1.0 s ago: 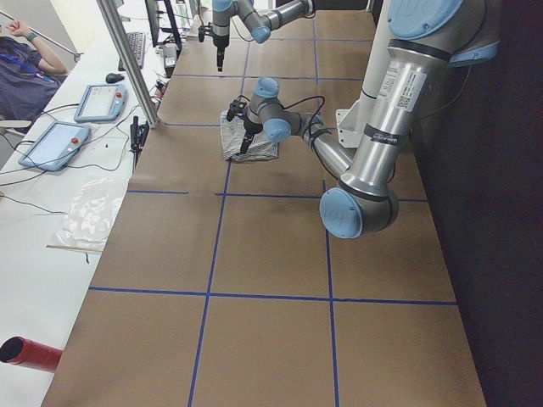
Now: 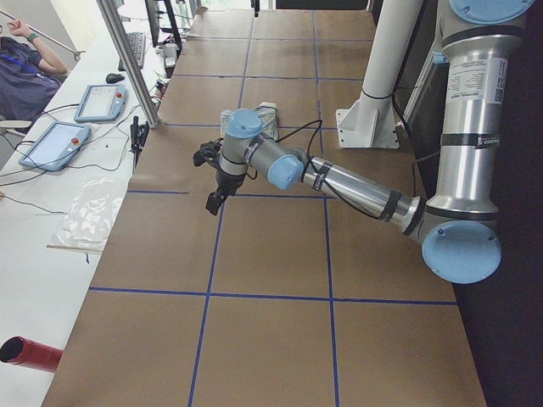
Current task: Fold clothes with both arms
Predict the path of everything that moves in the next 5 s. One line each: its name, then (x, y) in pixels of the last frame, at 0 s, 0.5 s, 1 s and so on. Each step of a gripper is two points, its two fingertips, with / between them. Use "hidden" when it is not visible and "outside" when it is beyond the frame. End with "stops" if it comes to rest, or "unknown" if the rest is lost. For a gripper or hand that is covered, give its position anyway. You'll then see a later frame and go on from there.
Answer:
robot's left gripper: (213, 216)/(230, 198) (219, 277)/(231, 250) (247, 309)/(255, 278) (251, 321)/(259, 289) (251, 316)/(258, 285) (256, 305)/(262, 274) (258, 305)/(263, 274) (258, 305)/(264, 274) (257, 301)/(263, 271) (260, 296)/(265, 265) (260, 295)/(265, 264)
robot's right gripper: (258, 18)/(255, 10) (281, 13)/(280, 5) (284, 13)/(284, 7) (284, 13)/(284, 7) (284, 13)/(284, 6) (283, 9)/(283, 3) stops

